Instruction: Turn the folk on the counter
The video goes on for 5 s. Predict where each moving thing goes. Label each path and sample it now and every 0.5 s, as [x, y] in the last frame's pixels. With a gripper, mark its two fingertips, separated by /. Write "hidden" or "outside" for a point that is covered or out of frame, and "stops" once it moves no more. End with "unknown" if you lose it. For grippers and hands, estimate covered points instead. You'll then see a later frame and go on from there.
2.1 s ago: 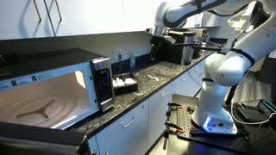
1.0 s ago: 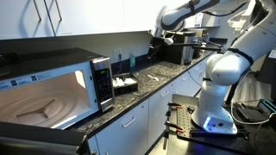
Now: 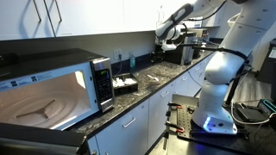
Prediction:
gripper: [160, 62]/[153, 64] [163, 66]/[156, 67] [164, 70]/[157, 72] [165, 71]/[157, 72] [162, 70]/[154, 72] [160, 70]/[153, 71] [160, 73]/[153, 74] [157, 74]/[152, 75] [156, 74]/[150, 75] [153, 75]/[149, 76] [153, 76]/[150, 76]

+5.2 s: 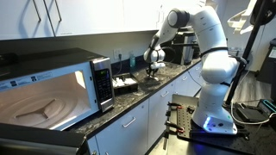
white plastic fork: [153, 77] [153, 77] [153, 77] [153, 77] [151, 77] [150, 77] [148, 76] [148, 76] stops
gripper: [153, 76]/[150, 76] [153, 76]/[152, 77] [153, 76]/[152, 76] [153, 76]/[152, 76] [151, 76]/[150, 76] [151, 76]/[150, 76] [150, 76]/[149, 76] [149, 76]/[149, 76] stops

